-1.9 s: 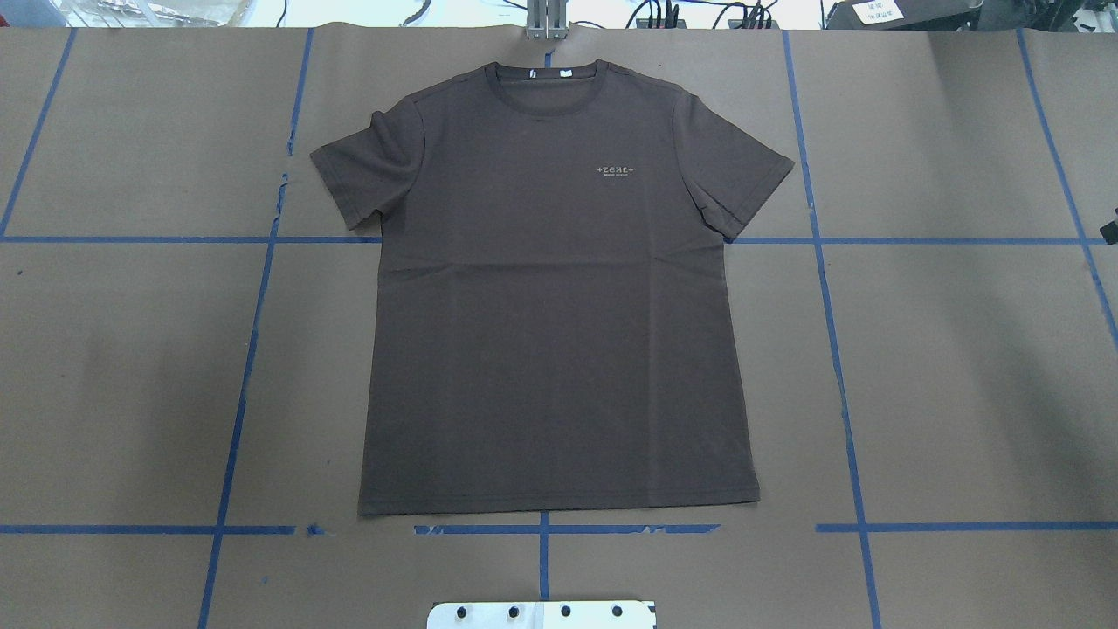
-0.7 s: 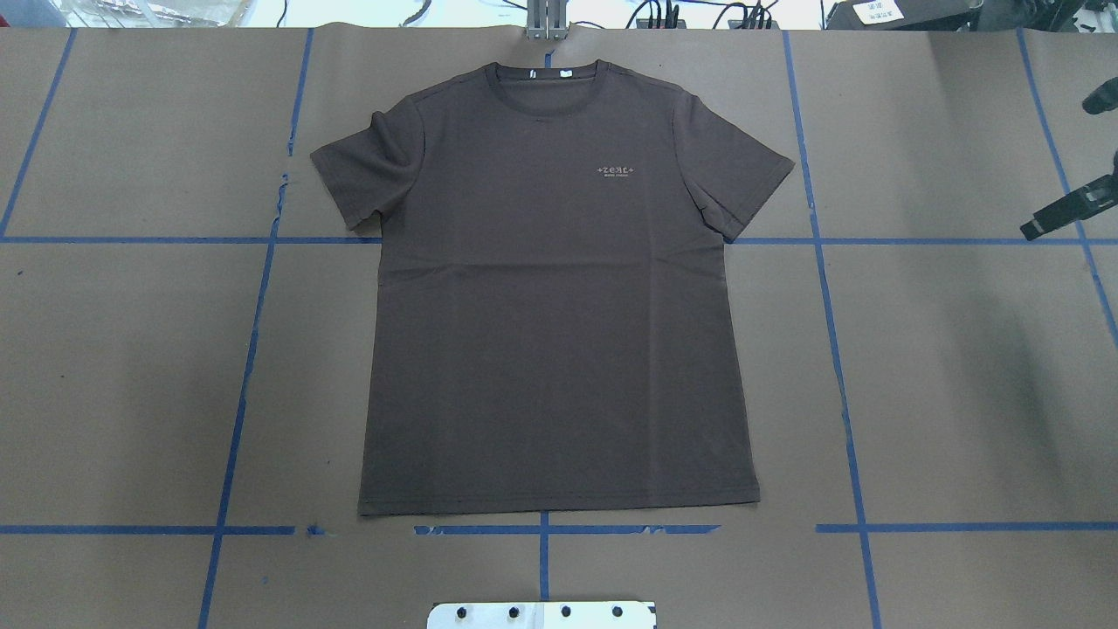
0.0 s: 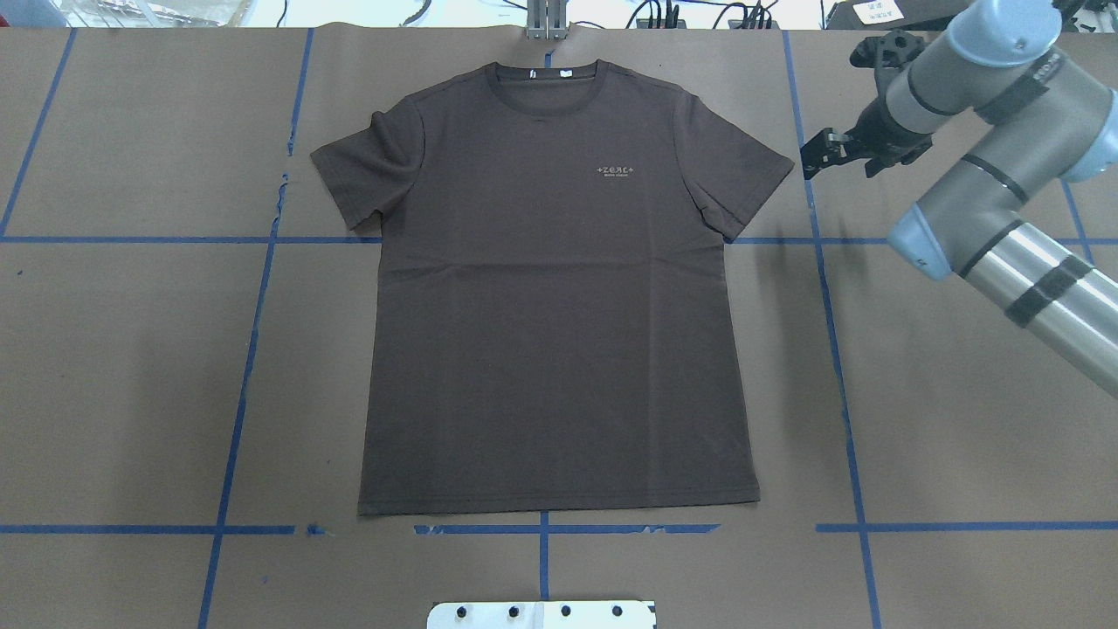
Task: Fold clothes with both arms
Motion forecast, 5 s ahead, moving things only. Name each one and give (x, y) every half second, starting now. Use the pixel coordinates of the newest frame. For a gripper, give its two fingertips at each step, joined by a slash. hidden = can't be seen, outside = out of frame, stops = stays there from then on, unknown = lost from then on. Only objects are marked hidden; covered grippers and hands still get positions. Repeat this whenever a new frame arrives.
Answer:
robot's left gripper: outside outside outside outside outside outside outside outside (123, 144)/(180, 147) (268, 159)/(324, 156) (292, 164)/(342, 163)
robot's right gripper: (809, 176)/(866, 174) (766, 160)/(815, 167) (767, 158)/(812, 164) (767, 161)/(806, 166) (784, 168)/(789, 169) (749, 155)/(750, 155) (643, 163)/(644, 163) (620, 143)/(640, 148) (656, 101)/(711, 120) (731, 102)/(785, 125) (774, 101)/(829, 125)

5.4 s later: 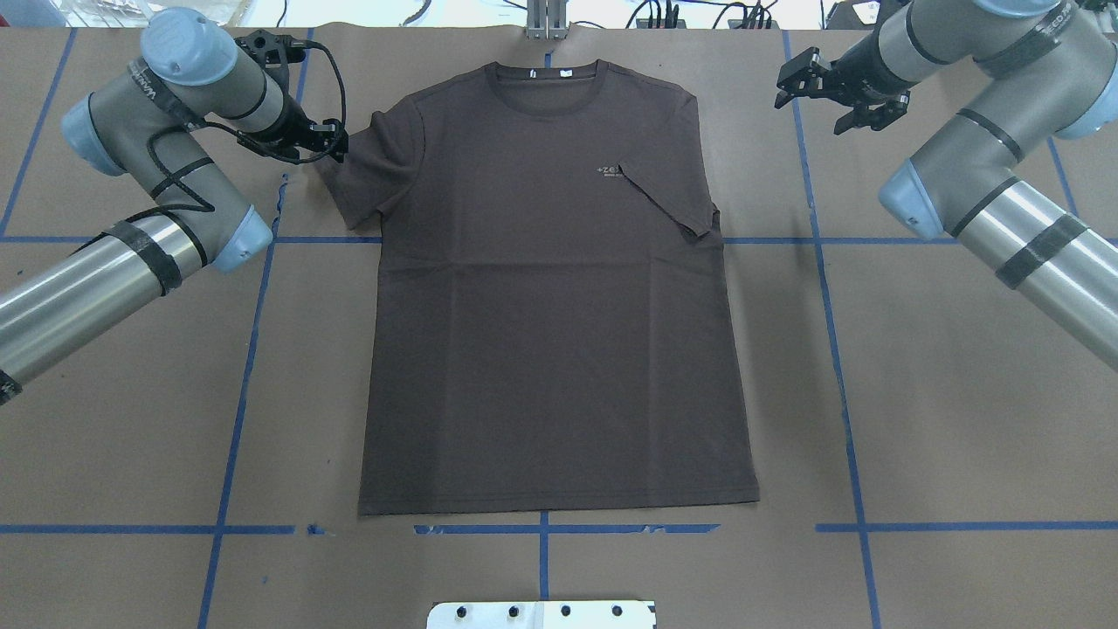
robot's left gripper: (299, 160)/(341, 159) (304, 160)/(338, 159) (317, 158)/(334, 158) (358, 141)/(360, 141) (431, 145)/(433, 144) (452, 141)/(463, 138) (417, 156)/(471, 137) (380, 180)/(436, 160) (384, 188)/(441, 168) stops
robot's right gripper: (779, 105)/(834, 129) (780, 105)/(834, 129) (781, 107)/(835, 130) (787, 112)/(841, 136) (785, 119)/(839, 142) (775, 125)/(829, 147) (745, 188)/(799, 214) (726, 340)/(782, 369) (721, 433)/(772, 464) (728, 460)/(771, 484) (726, 482)/(769, 505)

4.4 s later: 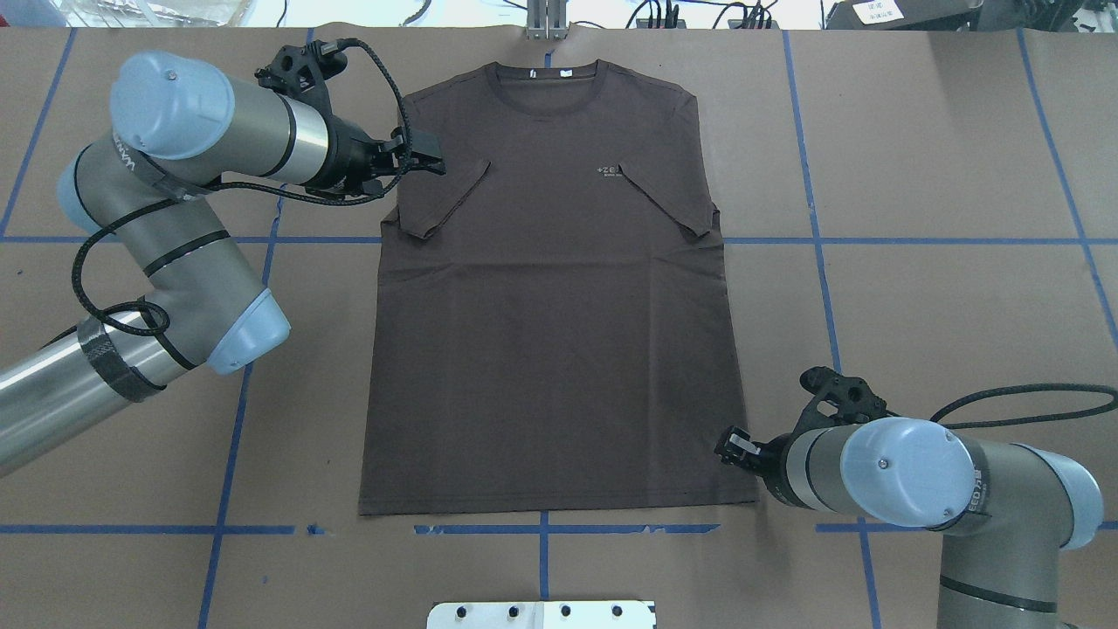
robot's left gripper: (384, 189)/(441, 168) (385, 189)/(441, 168) (384, 189)/(441, 168) (385, 192)/(440, 169) (384, 193)/(439, 170) (382, 203)/(436, 179) (350, 299)/(405, 273) (344, 376)/(400, 347) (344, 386)/(400, 356) stops
robot's right gripper: (728, 457)/(771, 482) (726, 480)/(769, 503) (735, 499)/(764, 515) (751, 510)/(752, 511) (765, 509)/(765, 509) (791, 481)/(791, 481) (763, 446)/(763, 446) (735, 447)/(762, 461) (715, 459)/(753, 483) (737, 466)/(776, 494) (733, 486)/(772, 514)

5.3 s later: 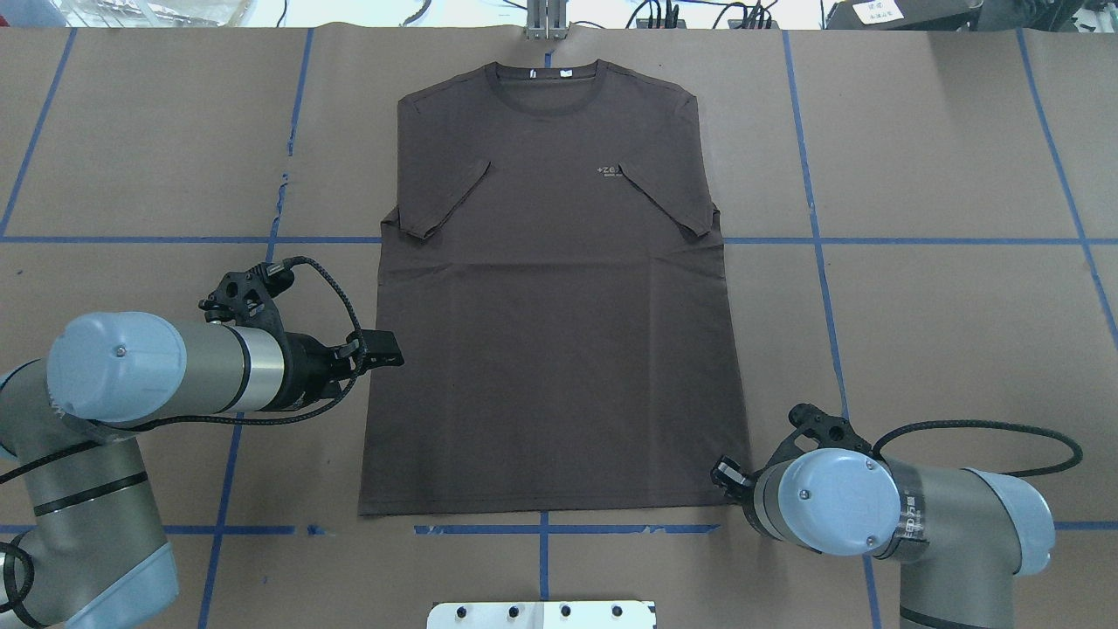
dark brown T-shirt: (556, 295) (556, 297) (559, 304) (559, 304) (559, 304) (559, 304) (559, 304) (559, 304) (560, 314) (561, 333) (562, 337)
robot's left gripper: (343, 386)/(399, 357) (343, 386)/(399, 357) (344, 386)/(400, 357) (351, 400)/(407, 369) (362, 501)/(420, 467) (355, 538)/(411, 507) (355, 538)/(406, 510) (357, 533)/(402, 509) (367, 523)/(391, 510) (377, 516)/(378, 515) (360, 531)/(362, 530)
robot's right gripper: (734, 491)/(771, 518) (739, 494)/(767, 515) (752, 501)/(753, 502) (747, 500)/(748, 501) (746, 501)/(747, 502) (746, 502)/(747, 503) (746, 503)/(747, 503) (745, 505)/(747, 506) (745, 505)/(747, 506) (742, 513)/(743, 514) (751, 557)/(752, 558)

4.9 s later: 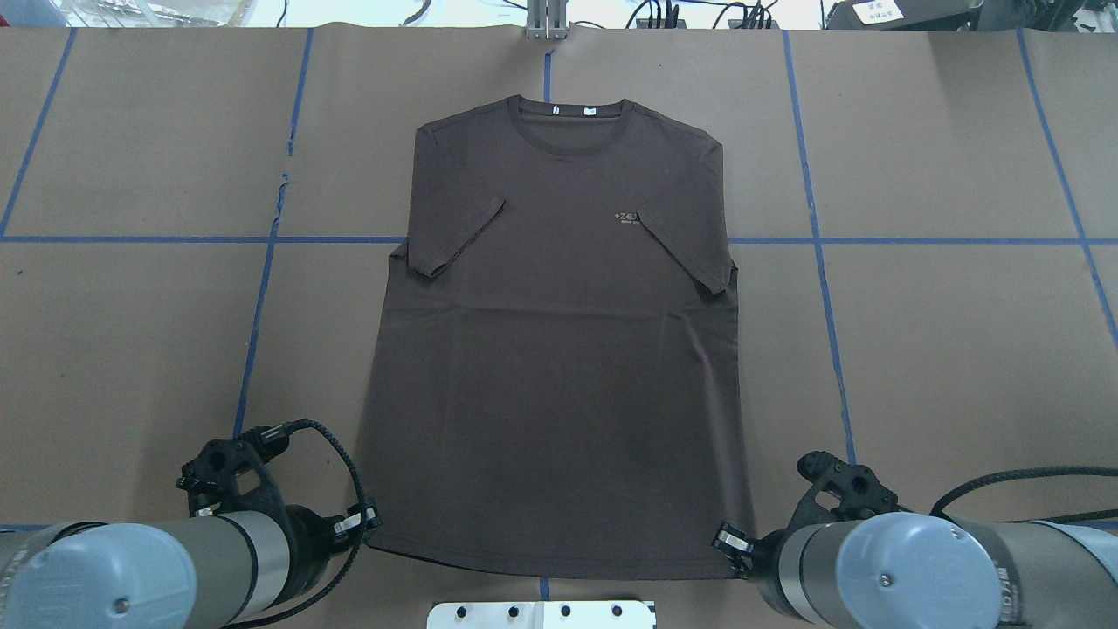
dark brown T-shirt: (562, 348) (561, 305) (560, 262) (557, 222) (556, 213) (556, 211) (556, 211) (556, 211) (556, 211) (560, 224) (603, 328)
robot's left gripper: (362, 529)/(364, 528) (393, 436)/(394, 435) (413, 242)/(414, 242) (388, 137)/(389, 136) (382, 121)/(389, 118) (375, 117)/(405, 107) (377, 113)/(407, 102) (372, 117)/(403, 105) (361, 125)/(392, 113) (361, 125)/(392, 114) (370, 147)/(399, 136)
robot's right gripper: (744, 564)/(746, 565) (754, 461)/(755, 462) (726, 268)/(727, 268) (719, 162)/(720, 163) (716, 135)/(718, 136) (694, 137)/(720, 150) (700, 243)/(749, 277) (706, 284)/(751, 319) (705, 289)/(737, 315) (719, 303)/(720, 304) (715, 444)/(717, 445)

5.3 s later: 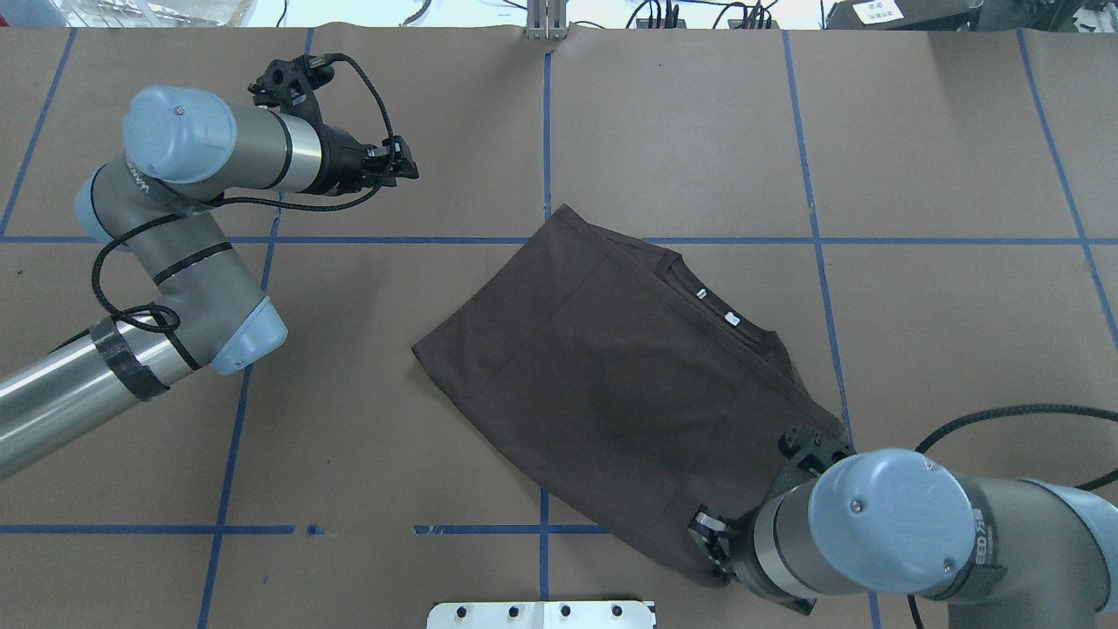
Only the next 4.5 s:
dark brown T-shirt: (629, 391) (635, 419) (636, 425) (636, 425) (636, 425) (634, 422) (589, 366) (546, 304) (540, 295) (540, 295)
robot's left gripper: (393, 179)/(415, 170) (390, 249)/(424, 227) (377, 343)/(422, 314) (396, 376)/(437, 353) (411, 387)/(441, 371) (426, 374)/(427, 374) (427, 247)/(427, 246) (445, 125)/(447, 124) (436, 125)/(471, 103) (425, 139)/(468, 112)
robot's right gripper: (721, 561)/(723, 562) outside (695, 519)/(757, 573) (689, 420)/(750, 482) (692, 410)/(753, 472) (694, 407)/(754, 468) (683, 393)/(741, 450) (661, 374)/(717, 430) (630, 369)/(681, 421) (619, 377)/(665, 422)

